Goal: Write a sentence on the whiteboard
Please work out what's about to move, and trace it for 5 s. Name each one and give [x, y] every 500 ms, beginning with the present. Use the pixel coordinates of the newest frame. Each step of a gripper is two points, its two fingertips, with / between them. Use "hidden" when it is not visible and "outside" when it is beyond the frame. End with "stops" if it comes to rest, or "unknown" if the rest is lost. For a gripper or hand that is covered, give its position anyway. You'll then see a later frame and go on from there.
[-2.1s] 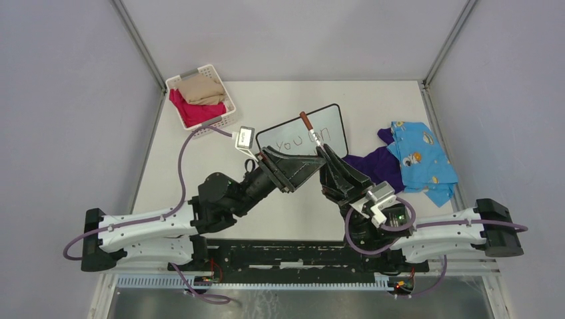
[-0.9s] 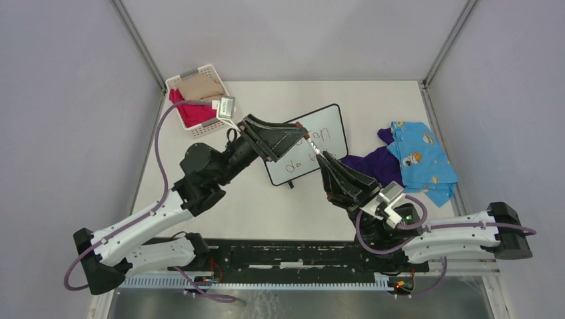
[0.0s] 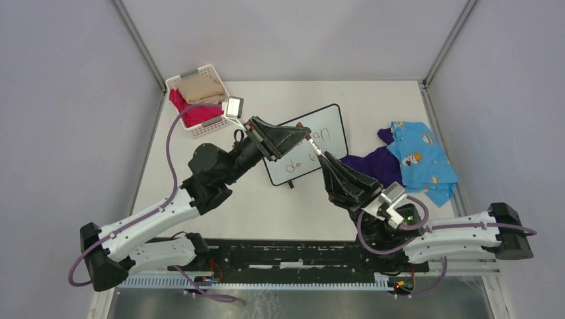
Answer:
white marker with red cap: [314, 145] [315, 145] [315, 143] [314, 141] [311, 142] [308, 143] [291, 146] [252, 154] [233, 172] [234, 179] [232, 168]
robot's left gripper: [309, 128]/[310, 128] [311, 128]/[311, 128] [317, 128]/[316, 128] [314, 131]/[314, 130] [302, 133]/[305, 134] [307, 133]/[308, 134] [306, 134]/[306, 134] [253, 140]/[253, 140] [233, 158]/[233, 158] [233, 167]/[233, 167] [231, 159]/[231, 159]
robot's right gripper: [322, 154]/[325, 152] [323, 153]/[326, 151] [326, 150]/[328, 148] [322, 149]/[325, 147] [317, 149]/[320, 147] [313, 152]/[316, 150] [299, 162]/[319, 147] [312, 175]/[336, 155] [314, 189]/[336, 171] [316, 193]/[337, 176] [313, 195]/[333, 177]

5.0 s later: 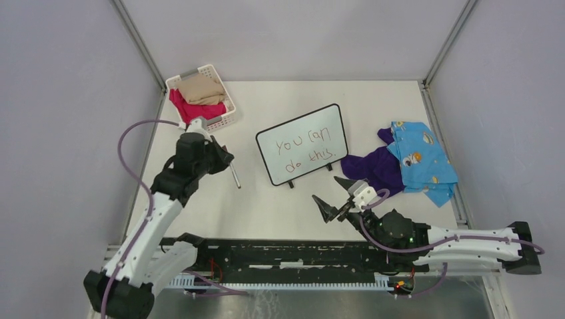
white marker with red cap: [231, 167] [256, 166] [260, 167] [260, 168] [260, 167] [260, 168] [257, 166] [246, 171] [237, 185] [238, 180] [239, 176]
robot's left gripper: [231, 156]/[231, 156] [256, 153]/[256, 153] [262, 155]/[262, 155] [261, 152]/[265, 155] [261, 151]/[262, 151] [261, 158]/[266, 162] [261, 160]/[262, 161] [242, 165]/[242, 165] [233, 181]/[233, 181] [236, 172]/[236, 172] [238, 173]/[238, 173]
robot's right gripper: [312, 195]/[332, 177] [272, 185]/[288, 165] [256, 179]/[262, 171] [257, 175]/[258, 174] [258, 175]/[259, 174] [258, 174]/[259, 173] [258, 174]/[259, 173] [279, 187]/[294, 170] [313, 193]/[330, 181] [323, 193]/[340, 182] [324, 195]/[341, 184]

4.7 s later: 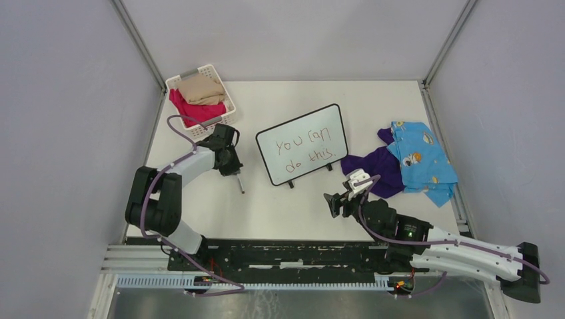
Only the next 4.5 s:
robot's left gripper: [238, 172]/[238, 172] [238, 174]/[239, 174] [237, 174]/[241, 172] [236, 174]/[246, 170] [236, 174]/[246, 170] [228, 173]/[241, 168] [227, 160]/[242, 156] [226, 125]/[249, 121] [231, 127]/[257, 122] [229, 130]/[256, 129]
robot's right gripper: [325, 194]/[342, 183] [324, 195]/[341, 185] [324, 194]/[341, 184] [324, 194]/[341, 184] [324, 194]/[341, 185] [325, 195]/[342, 185] [323, 196]/[343, 185] [319, 152]/[348, 145] [370, 140]/[403, 141] [361, 158]/[391, 157]

